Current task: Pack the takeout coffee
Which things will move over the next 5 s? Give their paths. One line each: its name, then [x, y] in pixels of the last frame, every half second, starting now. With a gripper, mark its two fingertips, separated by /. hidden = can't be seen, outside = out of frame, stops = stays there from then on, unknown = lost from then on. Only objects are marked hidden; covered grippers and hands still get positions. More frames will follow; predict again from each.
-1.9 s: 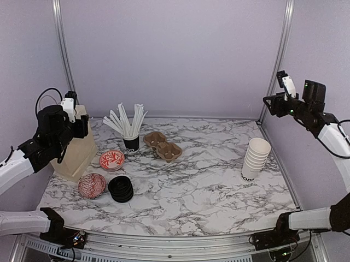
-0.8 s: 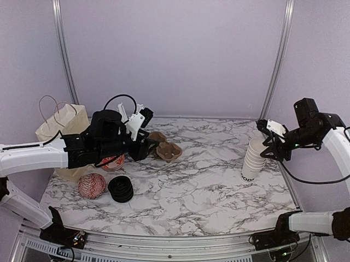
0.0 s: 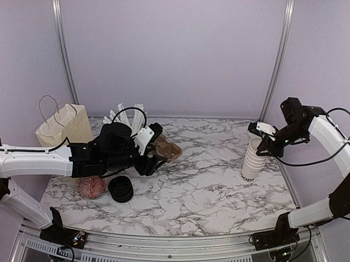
white paper cup: [257, 153] [257, 153] [258, 145] [259, 132] [262, 119] [261, 110] [229, 143] [194, 178] [185, 181] [182, 182] [182, 182]
stack of white paper cups: [254, 162] [254, 162] [255, 154] [255, 141] stops
robot's left gripper: [155, 148]/[166, 160] [155, 149]/[166, 161] [154, 150]/[166, 162] [155, 151]/[167, 164] [157, 153]/[168, 166] [159, 153]/[170, 166] [145, 127]/[162, 139] [126, 135]/[142, 142] [118, 150]/[132, 158] [120, 174]/[131, 183] [123, 187]/[131, 193]
robot's right gripper: [257, 154]/[258, 150] [257, 153]/[258, 150] [258, 146]/[258, 146] [256, 130]/[256, 130] [260, 116]/[260, 116] [263, 110]/[263, 110] [224, 143]/[224, 143] [190, 184]/[190, 184] [186, 187]/[186, 186] [186, 185]/[183, 174] [207, 173]/[207, 165]

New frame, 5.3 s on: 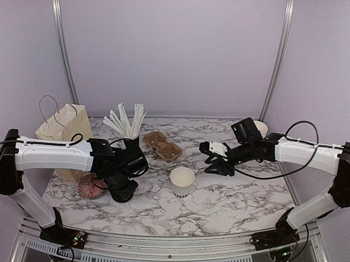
black plastic lid: [120, 185] [121, 184] [138, 159] [159, 123] [164, 110] [168, 113] [170, 113] [172, 115] [182, 130] [186, 147] [187, 162]
robot's left gripper: [124, 189]/[130, 194] [127, 190]/[129, 191] [142, 168]/[144, 169] [167, 127]/[168, 128] [169, 115]/[170, 116] [173, 119]/[174, 121] [176, 119]/[178, 121] [176, 120]/[181, 125] [149, 132]/[158, 140] [125, 138]/[140, 142] [125, 140]/[139, 144]
robot's right gripper: [205, 171]/[206, 163] [205, 172]/[205, 164] [203, 163]/[204, 155] [193, 123]/[194, 113] [187, 115]/[178, 117] [178, 114]/[168, 119] [177, 111]/[167, 115] [177, 113]/[168, 117] [184, 127]/[184, 122] [189, 164]/[188, 151] [190, 172]/[189, 158]

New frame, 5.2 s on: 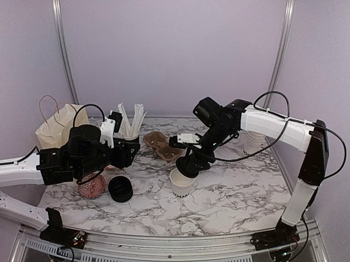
black plastic lid: [187, 166] [186, 171] [184, 172] [182, 173] [181, 173] [183, 171] [184, 173] [183, 177] stops
robot's left gripper: [124, 141]/[139, 146] [123, 142]/[138, 147] [123, 143]/[138, 147] [123, 143]/[137, 148] [121, 144]/[136, 149] [121, 144]/[136, 148] [121, 144]/[136, 148] [121, 145]/[135, 150] [123, 148]/[138, 152] [148, 167]/[157, 166] [160, 174]/[168, 171]
robot's right gripper: [188, 172]/[187, 159] [187, 176]/[186, 163] [185, 178]/[183, 164] [183, 178]/[181, 164] [181, 180]/[180, 166] [183, 176]/[182, 161] [186, 179]/[184, 164] [184, 182]/[182, 168] [182, 183]/[180, 164] [199, 162]/[202, 151] [198, 174]/[199, 170]

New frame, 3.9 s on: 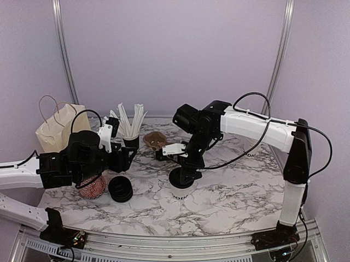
robot's left gripper: [121, 146]/[136, 150] [144, 162]/[154, 162] [160, 174]/[168, 172] [162, 174]/[170, 171] [165, 177]/[171, 175] [166, 178]/[171, 176] [165, 175]/[172, 173] [159, 161]/[167, 159] [151, 159]/[158, 157] [148, 161]/[156, 159] [154, 167]/[161, 166]
robot's right gripper: [182, 184]/[180, 165] [194, 165]/[196, 151] [200, 175]/[201, 170] [194, 176]/[195, 173] [194, 175]/[195, 173] [193, 176]/[194, 175] [192, 175]/[193, 173] [193, 175]/[192, 158] [186, 187]/[185, 165] [183, 181]/[182, 166] [181, 182]/[180, 167]

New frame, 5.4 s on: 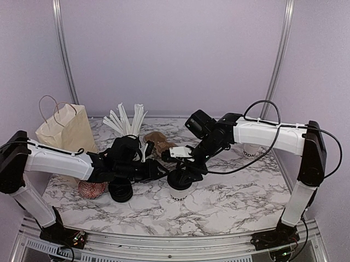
white paper cup: [179, 186] [178, 186] [179, 187] [178, 187] [178, 189] [178, 192] [179, 193] [180, 193] stops
black plastic lid: [179, 180] [178, 180] [179, 181] [178, 181] [178, 183] [178, 186] [179, 188] [180, 187] stops
robot's left gripper: [163, 175]/[168, 173] [165, 177]/[169, 175] [168, 177]/[169, 176] [165, 179]/[169, 178] [165, 177]/[169, 176] [161, 175]/[167, 175] [158, 183]/[166, 183] [163, 196]/[169, 195] [166, 197]/[172, 196] [171, 196]/[177, 195] [172, 199]/[178, 198]
robot's right gripper: [181, 184]/[178, 170] [180, 185]/[177, 171] [179, 186]/[178, 172] [178, 188]/[177, 174] [177, 187]/[177, 172] [181, 194]/[179, 177] [190, 182]/[189, 167] [191, 174]/[192, 168] [189, 176]/[190, 170] [189, 177]/[190, 171] [189, 178]/[190, 174]

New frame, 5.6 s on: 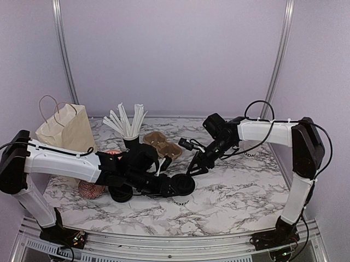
robot's left gripper: [171, 194]/[178, 194] [162, 184]/[169, 185] [158, 169]/[165, 169] [170, 172]/[177, 172] [173, 174]/[179, 173] [173, 174]/[178, 174] [172, 177]/[177, 177] [171, 172]/[178, 171] [175, 177]/[181, 176] [175, 178]/[180, 178] [162, 196]/[166, 196]
robot's right gripper: [187, 176]/[189, 171] [192, 174]/[193, 167] [196, 177]/[196, 167] [193, 187]/[193, 168] [189, 190]/[189, 170] [187, 192]/[187, 172] [189, 181]/[188, 170] [188, 204]/[187, 201] [188, 202]/[186, 196] [189, 205]/[186, 198] [184, 199]/[183, 195]

